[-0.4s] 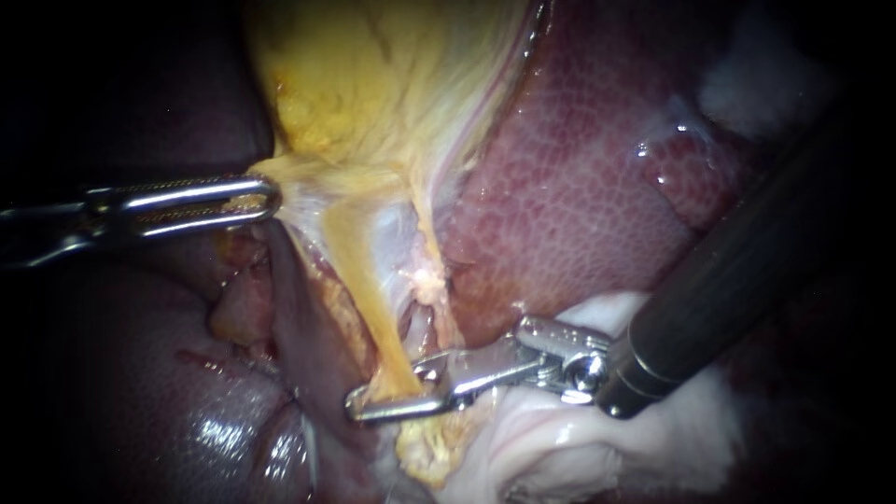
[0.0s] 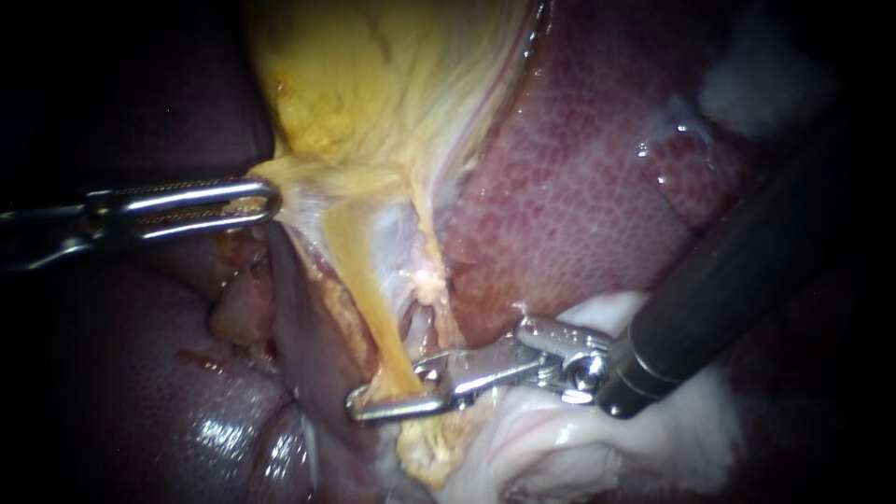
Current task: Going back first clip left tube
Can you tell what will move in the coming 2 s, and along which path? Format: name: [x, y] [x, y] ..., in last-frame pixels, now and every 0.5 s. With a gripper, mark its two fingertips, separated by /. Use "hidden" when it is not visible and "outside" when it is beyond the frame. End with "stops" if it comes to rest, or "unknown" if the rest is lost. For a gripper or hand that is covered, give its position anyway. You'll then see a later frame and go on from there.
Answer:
yellow gallbladder: [392, 95] [392, 97] [392, 97] [413, 102] [432, 105]
white surgical clip: [386, 398] [392, 385] [393, 388] [409, 393] [421, 396]
left gripper: [277, 192]/[277, 209] [273, 196]/[273, 213] [274, 200]/[274, 217] [336, 221]/[336, 236] [384, 235]/[384, 249]
right gripper: [351, 396]/[351, 414] [393, 336]/[410, 406] [497, 281]/[517, 361] [533, 262]/[553, 346] [547, 256]/[566, 340]

